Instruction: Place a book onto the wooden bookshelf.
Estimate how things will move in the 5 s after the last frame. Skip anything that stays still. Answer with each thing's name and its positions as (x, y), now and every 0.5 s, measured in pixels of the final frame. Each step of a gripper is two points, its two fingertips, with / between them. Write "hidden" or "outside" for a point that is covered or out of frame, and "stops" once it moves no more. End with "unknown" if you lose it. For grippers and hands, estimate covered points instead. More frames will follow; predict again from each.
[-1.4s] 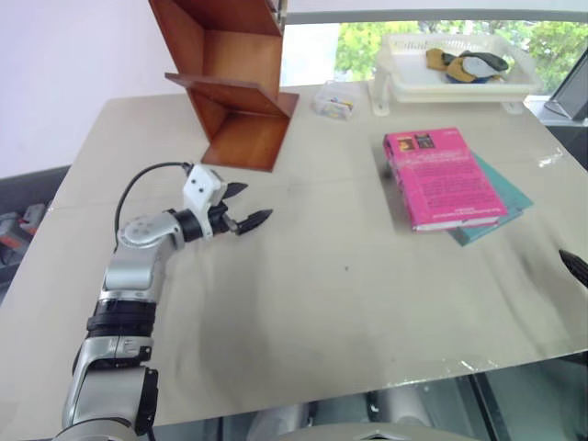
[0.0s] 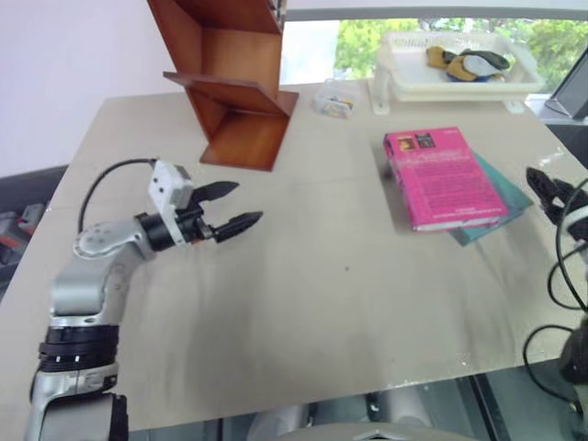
pink book: (443, 179) (423, 179) (398, 180) (373, 180) (354, 194) (340, 208) (325, 222) (331, 222) (336, 223) (336, 176) (375, 100)
teal book: (460, 187) (440, 187) (415, 187) (390, 186) (371, 195) (355, 204) (340, 213) (347, 215) stops
left gripper: (239, 184)/(263, 213) (227, 179)/(248, 215) (216, 178)/(236, 219) (205, 176)/(223, 222) (215, 198)/(234, 236) (231, 226)/(249, 255) (246, 254)/(264, 273) (290, 248)/(306, 244) (305, 236)/(316, 221) (310, 198)/(319, 184) (329, 130)/(345, 134)
right gripper: (527, 168)/(553, 179) (494, 176)/(506, 175) (458, 189)/(477, 182) (423, 201)/(448, 188) (427, 215)/(449, 194) (442, 230)/(458, 200) (456, 244)/(468, 207) (490, 280)/(497, 227) (516, 301)/(531, 242) (545, 267)/(567, 215) outside

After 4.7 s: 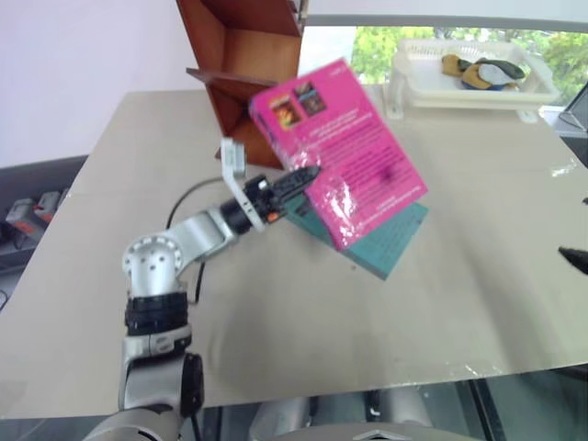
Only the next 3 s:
pink book: (336, 152) (380, 78) (344, 54) (313, 50) (277, 57) (263, 64) (252, 69)
left gripper: (311, 180)/(321, 168) (331, 100)/(345, 112) (308, 36)/(305, 58) (284, 32)/(281, 55) (256, 32)/(251, 64) (244, 29)/(235, 72) (226, 28)/(215, 82)

